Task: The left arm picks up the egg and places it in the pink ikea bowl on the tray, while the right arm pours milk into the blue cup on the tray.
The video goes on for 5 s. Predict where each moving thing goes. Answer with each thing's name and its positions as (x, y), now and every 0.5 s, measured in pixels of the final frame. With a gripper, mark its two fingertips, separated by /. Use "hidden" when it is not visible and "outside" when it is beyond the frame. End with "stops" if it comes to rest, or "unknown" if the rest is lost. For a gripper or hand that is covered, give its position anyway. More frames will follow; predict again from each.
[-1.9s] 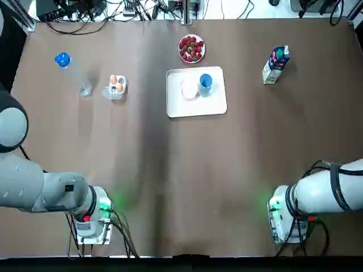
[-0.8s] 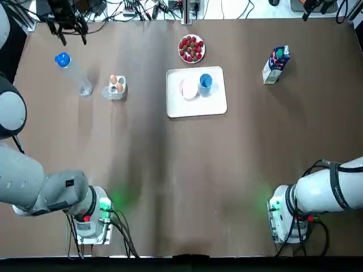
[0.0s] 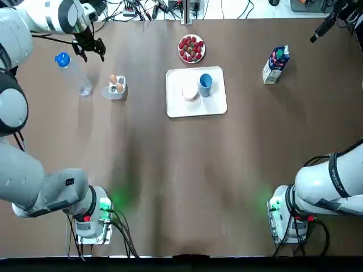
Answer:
clear plastic egg holder: (116, 88) (116, 88) (117, 88) (117, 88) (117, 88) (119, 82) (121, 78) stops
left gripper: (86, 62)/(103, 61) (98, 68)/(113, 66) (105, 74)/(118, 72) (106, 80)/(118, 78) (107, 83)/(118, 81) (109, 84)/(117, 81) (110, 84)/(117, 81) (110, 81)/(117, 79) (110, 80)/(116, 77) stops
right gripper: (311, 41)/(315, 37) (305, 45)/(308, 51) (299, 50)/(301, 63) (293, 54)/(295, 69) (287, 57)/(290, 73) (284, 60)/(286, 77) (281, 62)/(283, 79) (278, 63)/(280, 79) (277, 63)/(280, 77) stops

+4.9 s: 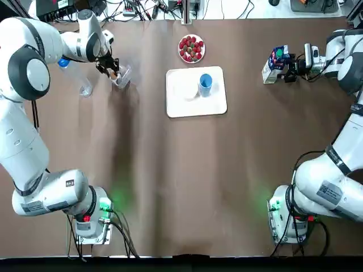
brown egg: (111, 73) (112, 73) (112, 71) (111, 69) (115, 61) (137, 60) (167, 65) (183, 74) (187, 83) (186, 88) (186, 93)
blue and white milk carton: (275, 65) (275, 65) (275, 65) (275, 65) (275, 65) (274, 63) (275, 59) (275, 52) (271, 46) (261, 46) (251, 45)
left gripper: (109, 78)/(117, 75) (110, 77)/(118, 75) (109, 74)/(117, 72) (107, 71)/(115, 69) (111, 62)/(120, 60) (133, 61)/(142, 58) (163, 67)/(172, 64) (179, 76)/(188, 72) (176, 78)/(186, 75) (161, 65)/(174, 63) (145, 53)/(161, 51)
right gripper: (275, 64)/(277, 76) (275, 64)/(277, 76) (274, 64)/(276, 75) (274, 64)/(276, 75) (274, 64)/(276, 74) (273, 62)/(275, 73) (274, 59)/(276, 68) (275, 51)/(277, 60) (271, 45)/(274, 54) (261, 44)/(265, 53) (252, 43)/(255, 52)

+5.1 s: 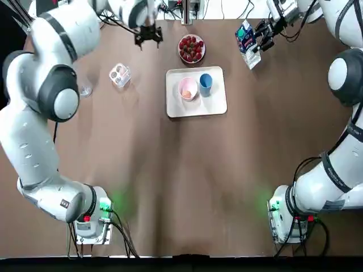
blue and white milk carton: (248, 45) (239, 48) (236, 54) (231, 57) (229, 58) (229, 59) (228, 59) (228, 59) (228, 58) stops
left gripper: (141, 50)/(158, 48) (115, 34)/(133, 35) (97, 22)/(117, 21) (82, 18)/(104, 19) (71, 20)/(92, 21) stops
right gripper: (249, 43)/(253, 52) (243, 44)/(245, 52) (240, 50)/(241, 58) (235, 53)/(236, 60) (234, 54)/(234, 62) (233, 54)/(233, 61) (232, 55)/(232, 61) (232, 54)/(232, 61) (232, 54)/(232, 61) stops

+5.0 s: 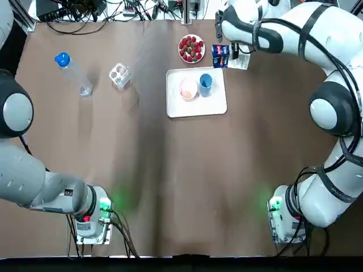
blue and white milk carton: (230, 57) (241, 48) (256, 40) (267, 43) (271, 49) (275, 55) (278, 59) (278, 60) (277, 62) (275, 65) (275, 69)
right gripper: (234, 53)/(234, 60) (244, 43)/(245, 51) (259, 36)/(261, 44) (269, 39)/(272, 48) (273, 46)/(275, 55) (276, 52)/(279, 62) (278, 56)/(280, 66) (278, 57)/(280, 67) (277, 59)/(279, 68) (275, 62)/(277, 72) (275, 64)/(277, 76)

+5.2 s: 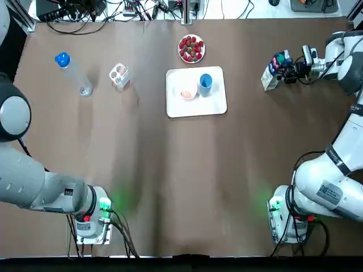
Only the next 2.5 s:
right gripper: (276, 65)/(277, 78) (279, 63)/(281, 79) (284, 61)/(287, 77) (291, 59)/(294, 72) (302, 47)/(304, 56) (308, 34)/(308, 40)

